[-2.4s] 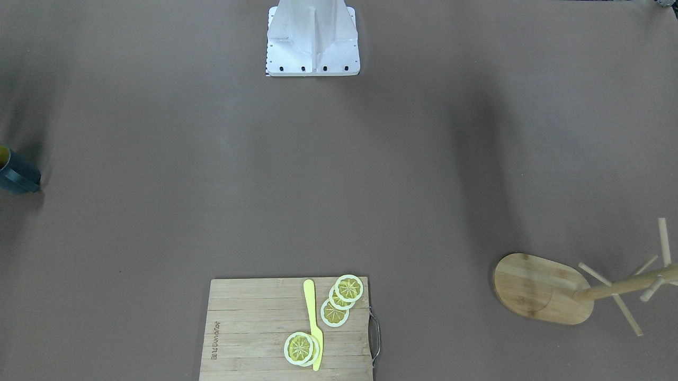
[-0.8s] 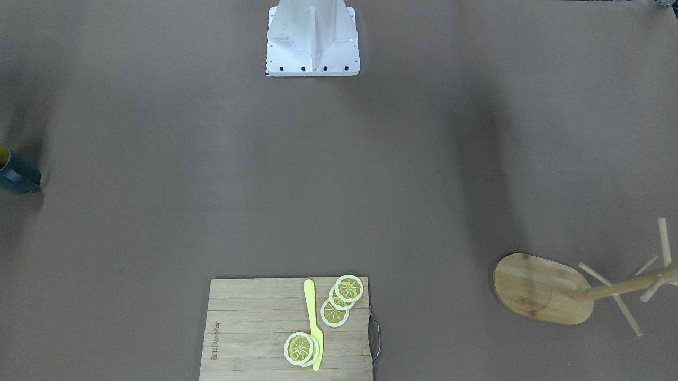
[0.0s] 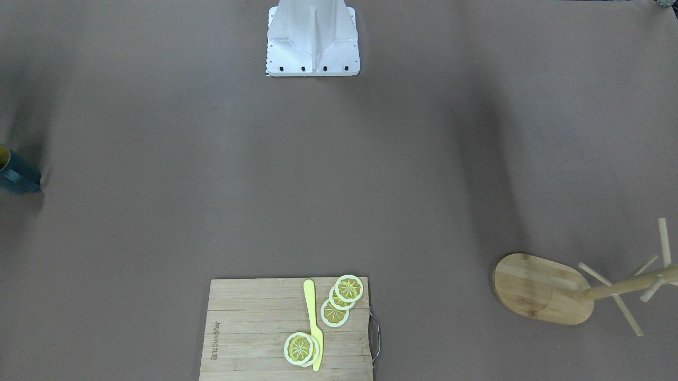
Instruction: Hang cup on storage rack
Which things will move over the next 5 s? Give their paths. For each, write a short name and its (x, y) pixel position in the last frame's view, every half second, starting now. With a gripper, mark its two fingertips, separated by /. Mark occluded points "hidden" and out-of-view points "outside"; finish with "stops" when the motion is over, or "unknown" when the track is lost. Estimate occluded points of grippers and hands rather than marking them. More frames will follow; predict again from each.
blue mug with yellow interior: (15, 171) (15, 171) (15, 171) (15, 171) (15, 171) (15, 171) (15, 171) (13, 171) (9, 171) (37, 169) (133, 165)
robot's right gripper: outside outside outside outside outside outside outside (3, 159)/(3, 153) outside outside (128, 141)/(126, 141)

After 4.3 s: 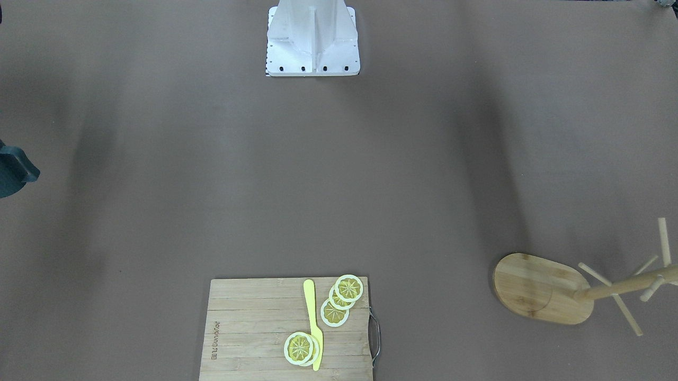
blue mug with yellow interior: (6, 170) (103, 166) (199, 162) (295, 158) (320, 157) (327, 161) (330, 166) stops
robot's left gripper: outside outside outside outside outside outside outside outside outside outside/(669, 102) (617, 116)/(574, 89)
robot's right gripper: outside (82, 147)/(79, 147) (203, 137)/(201, 138) (277, 157)/(275, 157) (300, 155)/(298, 155) (310, 162)/(308, 162) (308, 164)/(306, 163) (312, 163)/(304, 162) (323, 157)/(287, 155) (280, 172)/(239, 166) (202, 187)/(159, 181)

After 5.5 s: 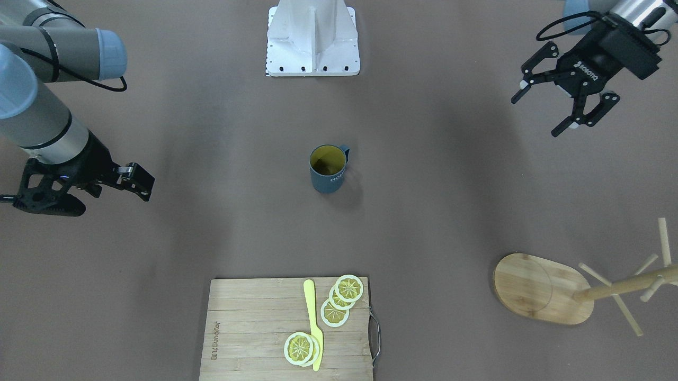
blue mug with yellow interior: (328, 169) (328, 169) (328, 169) (328, 169) (328, 169) (327, 168) (331, 170) (378, 195) (425, 219) (479, 246) (544, 271)
robot's left gripper: (549, 135)/(511, 105) (474, 153)/(437, 129) (402, 156)/(369, 135) (380, 152)/(349, 132) (363, 159)/(333, 140) (351, 158)/(326, 141) (334, 151)/(326, 146) (334, 146)/(326, 141) (414, 188)/(404, 183) (474, 211)/(470, 208) (527, 238)/(533, 236)
robot's right gripper: (147, 197)/(101, 194) (100, 208)/(51, 208) (105, 213)/(57, 215) (115, 217)/(68, 220) (118, 218)/(71, 221) (121, 218)/(73, 222) (122, 218)/(74, 222) (123, 218)/(75, 222) (126, 216)/(79, 220) (128, 216)/(81, 221) (131, 217)/(84, 222)

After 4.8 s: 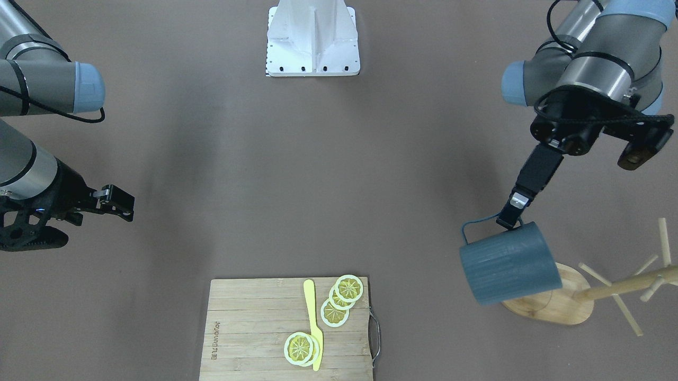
blue mug with yellow interior: (510, 261) (581, 281) (627, 291) (618, 282) (610, 273) (617, 279) (625, 284) (621, 285) (613, 284) (600, 283) (610, 293)
robot's left gripper: (498, 226)/(499, 224) (566, 245)/(578, 242) (624, 258)/(641, 255) (589, 251)/(604, 248) (591, 242)/(605, 239) (592, 248)/(606, 245) (604, 255)/(617, 252) (607, 258)/(620, 254) (592, 256)/(606, 253) (580, 255)/(593, 252) (588, 261)/(601, 258)
robot's right gripper: (130, 217)/(83, 222) (132, 217)/(85, 222) (134, 217)/(87, 222) (136, 217)/(89, 221) (137, 216)/(90, 221) (137, 216)/(90, 221) (139, 215)/(92, 220) stops

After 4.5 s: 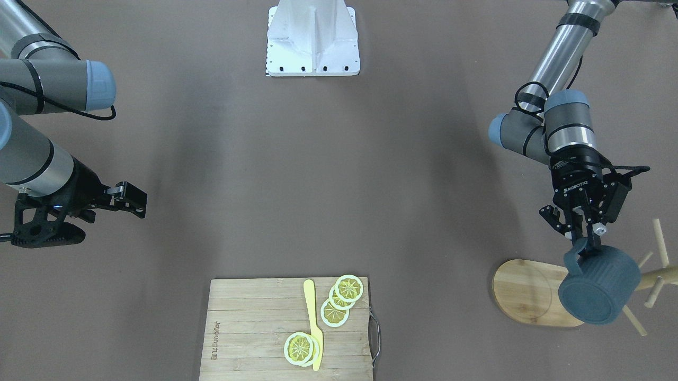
blue mug with yellow interior: (600, 283) (609, 292) (619, 302) (628, 311) (630, 313) (631, 313) (632, 312) (630, 304) (627, 294) (629, 285) (622, 278)
robot's left gripper: (580, 255)/(593, 252) (587, 261)/(601, 258) (593, 271)/(606, 268) (602, 281)/(615, 277) (620, 289)/(634, 287) (618, 290)/(633, 287) (610, 284)/(624, 281) (609, 275)/(622, 273) (606, 267)/(619, 264) (609, 256)/(622, 253) (604, 250)/(617, 247)
robot's right gripper: (142, 214)/(96, 219) (143, 213)/(96, 218) (146, 211)/(99, 215) (149, 209)/(103, 214) (151, 209)/(105, 213) stops

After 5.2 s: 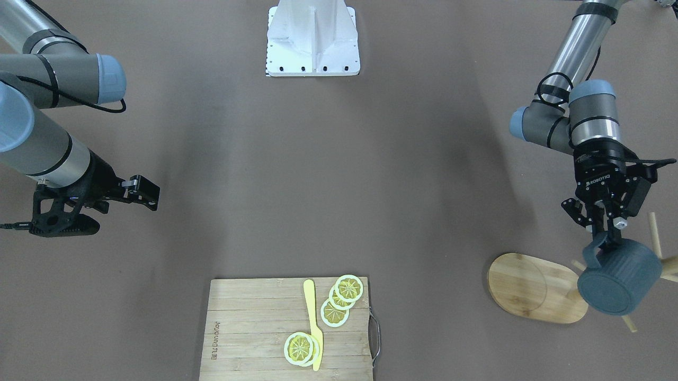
blue mug with yellow interior: (619, 275) (614, 274) (609, 273) (607, 276) (608, 282) (610, 289) stops
robot's left gripper: (600, 249)/(613, 246) (585, 246)/(597, 243) (586, 245)/(598, 243) (594, 247)/(606, 245) (597, 250)/(616, 247) (582, 247)/(636, 238) (593, 221)/(652, 207) (619, 168)/outside (656, 96)/outside outside outside
robot's right gripper: (154, 206)/(109, 210) (154, 206)/(109, 210) (155, 206)/(110, 209) (156, 206)/(110, 209) (156, 205)/(111, 209) (156, 205)/(111, 209) (157, 205)/(112, 209) (158, 203)/(113, 207) (156, 204)/(111, 207) (117, 213)/(70, 215) (24, 222)/outside

